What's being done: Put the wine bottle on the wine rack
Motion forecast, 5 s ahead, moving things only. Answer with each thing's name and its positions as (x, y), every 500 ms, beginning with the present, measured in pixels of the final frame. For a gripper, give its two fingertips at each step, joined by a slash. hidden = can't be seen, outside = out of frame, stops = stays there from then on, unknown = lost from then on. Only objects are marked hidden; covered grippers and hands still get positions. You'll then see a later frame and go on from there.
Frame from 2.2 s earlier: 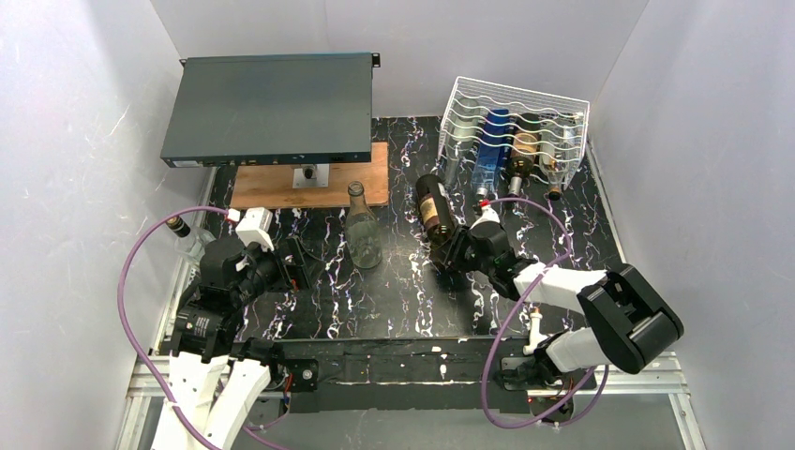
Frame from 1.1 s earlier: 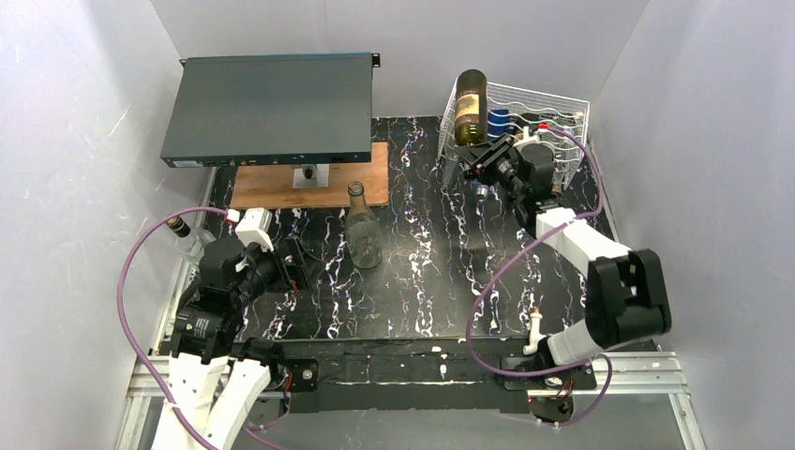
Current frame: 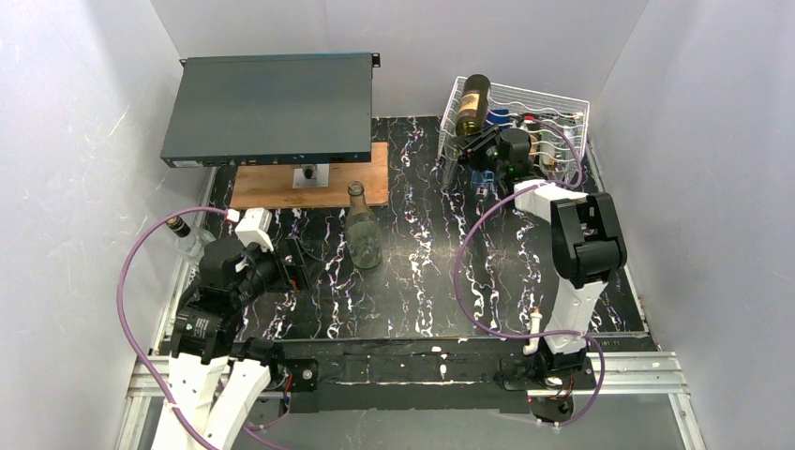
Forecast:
round clear glass bottle: (363, 231) (363, 231) (363, 231) (363, 231) (363, 231) (363, 231) (363, 231) (363, 231) (373, 229) (393, 227) (415, 229)
right gripper: (460, 154)/(472, 144) (456, 152)/(468, 141) (451, 150)/(464, 137) (446, 151)/(457, 128) (433, 173)/(453, 159) (387, 226)/(405, 208) (354, 216)/(369, 196) (345, 204)/(363, 192) (360, 199)/(378, 190) (402, 203)/(415, 193) (470, 230)/(474, 215)

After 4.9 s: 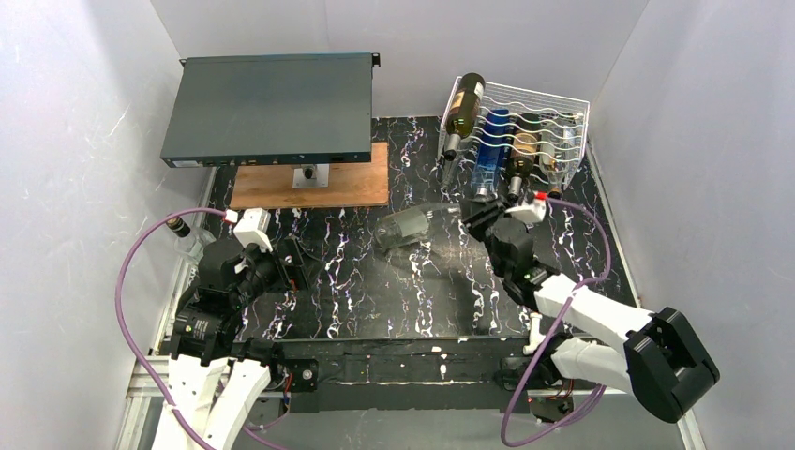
round clear glass bottle: (414, 226) (420, 238) (420, 242) (420, 244) (423, 242) (432, 227) (435, 216) (429, 214) (415, 216) stops
right gripper: (467, 223)/(472, 208) (479, 254)/(480, 239) (475, 259)/(477, 245) (474, 266)/(476, 247) (474, 266)/(477, 239) (469, 227)/(476, 200) (461, 215)/(472, 188) (447, 241)/(461, 216) (425, 252)/(442, 241) (416, 247)/(434, 239) (420, 245)/(435, 237)

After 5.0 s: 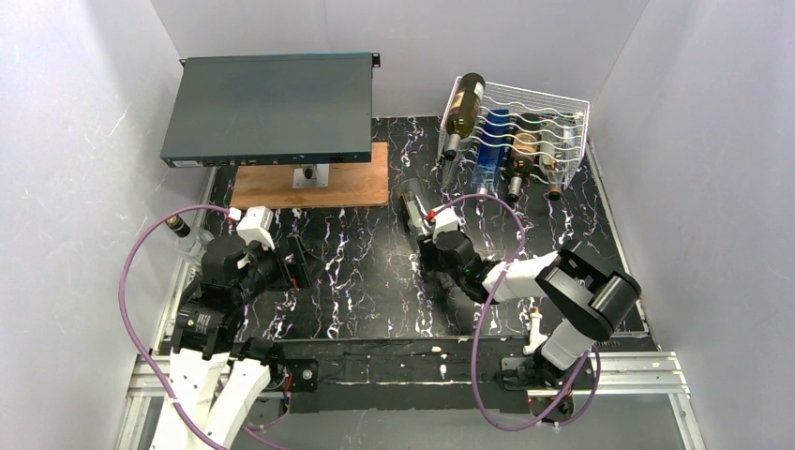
round clear glass bottle: (416, 214) (413, 217) (419, 211) (444, 195) (456, 184) (476, 148) (492, 128) (504, 122) (503, 120) stops
right gripper: (420, 245)/(435, 237) (417, 248)/(432, 227) (421, 232)/(440, 220) (447, 220)/(466, 211) (458, 209)/(477, 200) (479, 175)/(496, 165) (493, 155)/(508, 144) (500, 148)/(514, 135) (499, 145)/(512, 132) (496, 142)/(510, 130) (493, 141)/(508, 128)

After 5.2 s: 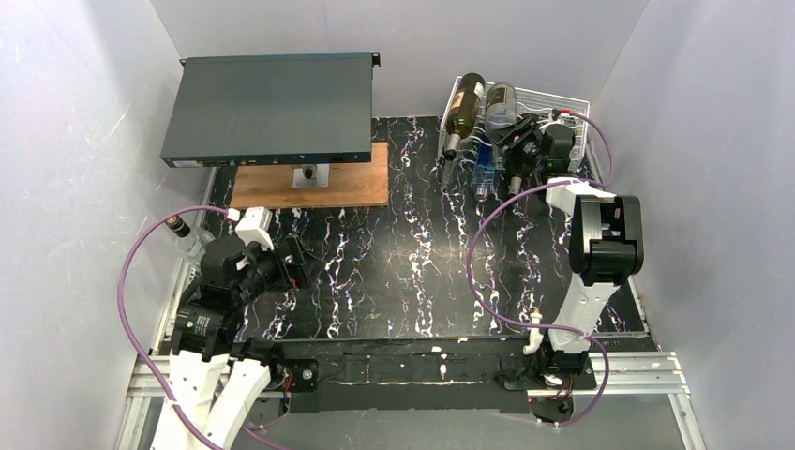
left gripper: (322, 265)/(306, 286) (322, 265)/(306, 286) (322, 265)/(306, 286) (322, 265)/(306, 286) (322, 265)/(306, 286) (322, 265)/(306, 286) (322, 265)/(306, 286) (322, 265)/(306, 286) (322, 265)/(306, 286) (319, 264)/(303, 285) (294, 248)/(283, 269)
right gripper: (492, 140)/(507, 128) (491, 138)/(503, 124) (488, 145)/(500, 130) (485, 161)/(498, 147) (483, 169)/(497, 157) (483, 168)/(497, 155) (481, 166)/(496, 149) (478, 175)/(493, 152) (463, 210)/(473, 185) (431, 258)/(437, 225) (431, 266)/(431, 231)

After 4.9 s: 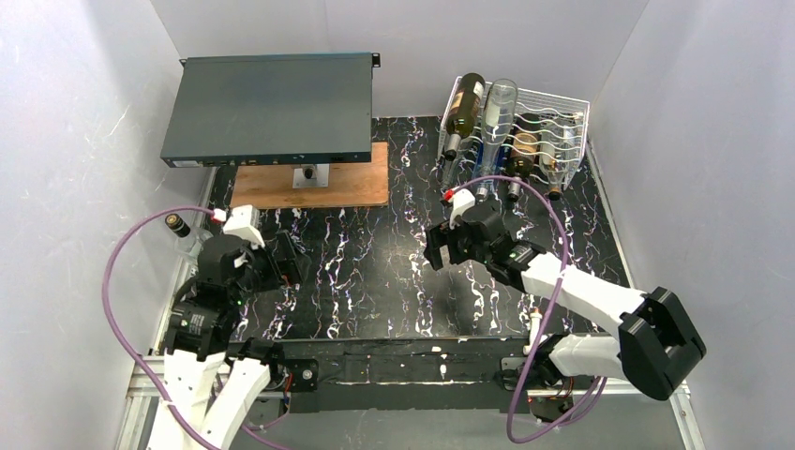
clear bottle with black cap and gold label: (207, 252) (207, 252) (207, 252) (207, 252) (207, 252) (210, 251) (282, 258) (369, 267) (400, 267) stops
left gripper: (311, 261)/(296, 282) (247, 237)/(246, 260) (185, 223)/(198, 248) (128, 210)/(155, 237) (133, 214)/(161, 237) (148, 215)/(170, 233) (229, 232)/(240, 247) (324, 252)/(324, 265) (360, 259)/(357, 275) (368, 261)/(364, 280) (347, 261)/(344, 286)
right gripper: (429, 265)/(430, 230) (432, 269)/(431, 236) (433, 273)/(430, 241) (433, 277)/(430, 246) (431, 277)/(430, 245) (431, 276)/(432, 243) (435, 279)/(439, 247) (439, 283)/(447, 253) (442, 278)/(452, 248) (444, 267)/(455, 239) (435, 268)/(438, 239)

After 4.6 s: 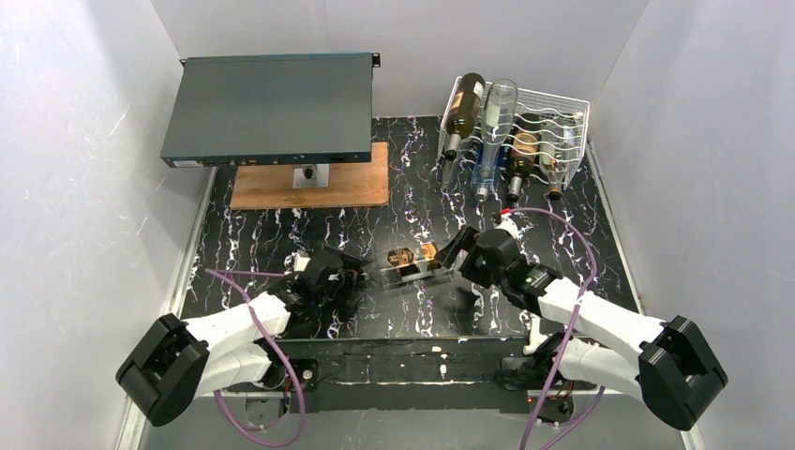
clear bottle with black cap and gold label: (405, 262) (402, 263) (399, 263) (396, 263) (400, 255) (424, 258) (437, 261) (439, 261) (450, 258) (461, 256) (474, 251)
left gripper: (369, 261)/(365, 281) (344, 261)/(341, 287) (319, 260)/(317, 293) (295, 260)/(296, 298) stops
right gripper: (445, 266)/(456, 237) (433, 269)/(436, 239) (422, 271)/(416, 241) (411, 273)/(397, 242) (416, 267)/(404, 237) (449, 264)/(441, 238) (445, 269)/(438, 245) (421, 277)/(411, 252) (434, 272)/(426, 249) (448, 268)/(442, 247) (460, 262)/(456, 242)

